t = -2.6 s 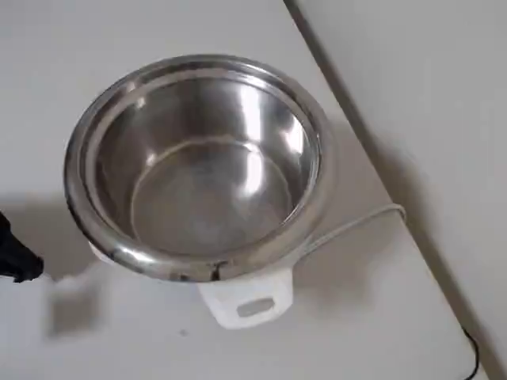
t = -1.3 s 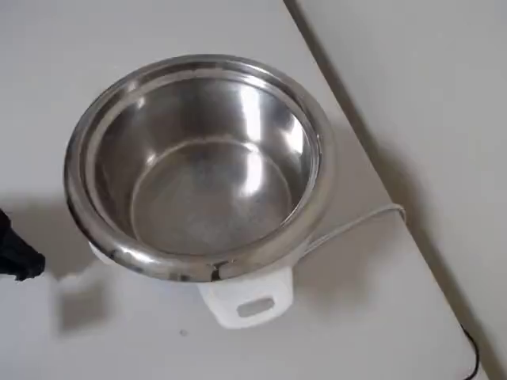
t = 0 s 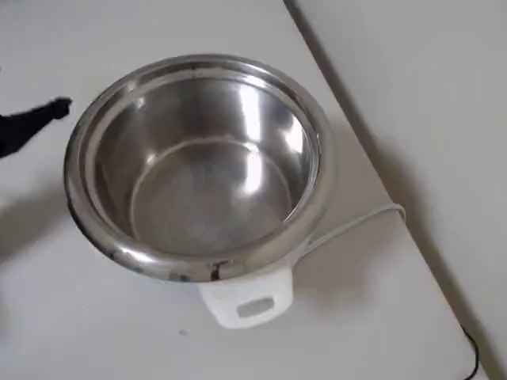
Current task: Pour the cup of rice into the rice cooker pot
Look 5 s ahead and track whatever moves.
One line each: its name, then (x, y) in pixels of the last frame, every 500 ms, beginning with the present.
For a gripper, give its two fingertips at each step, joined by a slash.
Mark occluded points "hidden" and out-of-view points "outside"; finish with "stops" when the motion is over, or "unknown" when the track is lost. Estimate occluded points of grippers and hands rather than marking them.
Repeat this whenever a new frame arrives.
clear plastic rice cup: hidden hidden hidden hidden hidden hidden hidden hidden hidden (156, 25) (183, 28)
black robot gripper: (67, 112)/(70, 101) (90, 129)/(83, 106) (113, 146)/(96, 110) (136, 163)/(109, 115) (153, 159)/(125, 115) (159, 157)/(129, 121) (162, 155)/(130, 129) (165, 109)/(129, 84) (168, 62)/(127, 38) (177, 39)/(137, 11) (194, 51)/(162, 9)

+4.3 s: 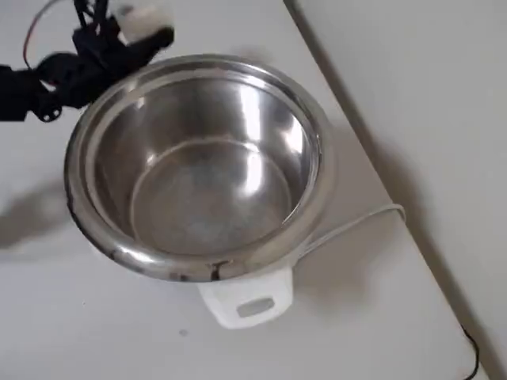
clear plastic rice cup: (145, 24) (172, 27) (199, 29) (218, 33) (206, 40) (195, 37) (186, 18) (169, 22) (148, 39) (127, 57) hidden
black robot gripper: (170, 34)/(127, 11) (187, 46)/(152, 10) (204, 58)/(178, 9) (217, 65)/(201, 8) (215, 50)/(217, 8) (208, 34)/(217, 6) (193, 17)/(195, 2) (177, 27)/(168, 11) (161, 56)/(139, 30) (144, 85)/(109, 48) (140, 121)/(107, 86)

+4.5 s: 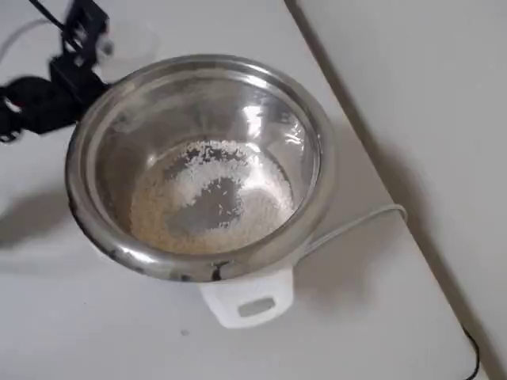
black robot gripper: (144, 85)/(109, 48) (140, 121)/(107, 86) (136, 157)/(105, 123) (122, 163)/(88, 120) (102, 148)/(60, 91) (82, 133)/(32, 62) (66, 179)/(40, 135) (51, 224)/(48, 209) (48, 246)/(49, 235) (48, 252)/(49, 241) (48, 252)/(49, 241)

